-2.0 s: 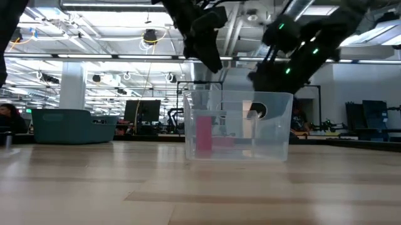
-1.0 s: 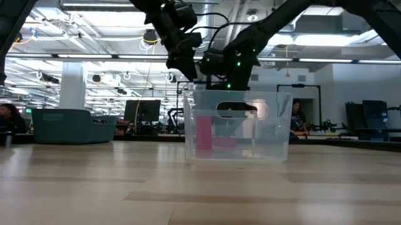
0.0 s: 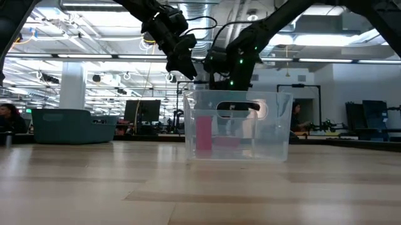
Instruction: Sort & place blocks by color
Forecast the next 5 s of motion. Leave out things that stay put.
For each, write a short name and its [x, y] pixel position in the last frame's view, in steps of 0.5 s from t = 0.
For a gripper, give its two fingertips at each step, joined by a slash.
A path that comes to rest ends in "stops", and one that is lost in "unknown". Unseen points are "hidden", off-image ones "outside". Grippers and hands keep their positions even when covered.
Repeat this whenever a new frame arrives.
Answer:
clear plastic bin: [238, 126] [238, 126] [238, 126] [238, 126] [238, 126] [238, 126] [238, 126] [238, 126] [238, 126] [237, 126] [230, 126]
long red block: [227, 142] [227, 142] [259, 106] [277, 54] [288, 14] hidden [284, 3] [266, 35] [235, 89] [210, 134] [213, 141]
robot's left gripper: [193, 79]/[196, 76] [193, 80]/[196, 77] [201, 74]/[204, 68] [238, 40]/[239, 30] [265, 3]/outside outside outside [240, 62]/[241, 60] [222, 111]/[224, 109] [217, 131]/[220, 129] [223, 112]/[228, 108]
robot's right gripper: [219, 133]/[231, 133] [232, 148]/[238, 147] [259, 119]/[262, 119] [272, 57]/[274, 59] [290, 16]/[289, 19] outside outside [296, 22]/[297, 37] [301, 35]/[303, 47] [373, 81]/[375, 90] outside

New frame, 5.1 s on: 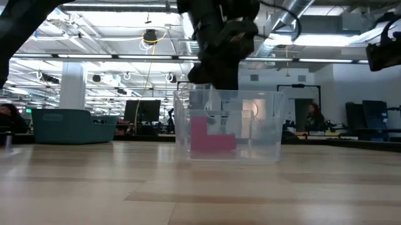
red cube: hidden hidden hidden [383, 112] [362, 87] [341, 62] [324, 40] [323, 29] [318, 19] [299, 25] [271, 22]
robot's left gripper: [226, 102]/[232, 98] [244, 68]/[251, 62] [248, 55]/[255, 46] [242, 38]/[248, 32] [259, 26]/[265, 19] [257, 50]/[263, 45] [283, 25]/[289, 16] outside [261, 23]/[266, 17] [246, 25]/[249, 16] [247, 23]/[252, 9]
robot's right gripper: outside outside outside [394, 119]/[396, 123] [341, 32]/[341, 48] [332, 40]/[330, 56] [323, 28]/[320, 46] [322, 17]/[318, 36] [319, 5]/[315, 24] [297, 17]/[294, 32] [266, 10]/[264, 24]

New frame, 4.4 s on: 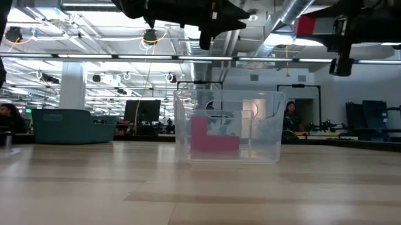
red cube: [305, 26] [276, 22] [248, 19] [232, 20] [219, 40] [219, 83] [214, 109] [209, 135] [207, 146] stops
robot's left gripper: [246, 26]/[249, 18] [247, 23]/[252, 10] [247, 22]/[249, 12] [243, 23]/[243, 19] [219, 50]/[223, 44] [224, 93]/[228, 88] [218, 109]/[224, 102] [226, 62]/[235, 51] outside outside [146, 37]/[146, 37]
robot's right gripper: [302, 16]/[300, 32] [274, 13]/[272, 27] [240, 6]/[239, 21] [233, 7]/[232, 22] [241, 9]/[241, 29] [251, 22]/[252, 39] [250, 19]/[250, 36] [252, 5]/[250, 22] outside outside outside

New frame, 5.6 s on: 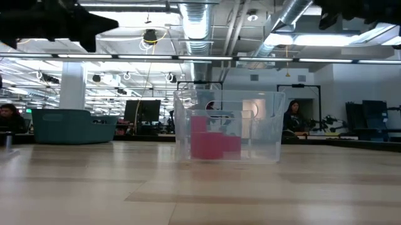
robot's left gripper: [120, 25]/[120, 25] [106, 32]/[106, 32] [109, 39]/[109, 39] [109, 42]/[109, 42] [106, 51]/[106, 51] [108, 59]/[108, 59] [106, 48]/[106, 48] [113, 68]/[113, 68] stops
robot's right gripper: outside [326, 6]/[326, 6] [330, 12]/[330, 12] [326, 24]/[326, 24] [321, 44]/[320, 44] [319, 51]/[318, 52] [316, 58]/[315, 59] stops

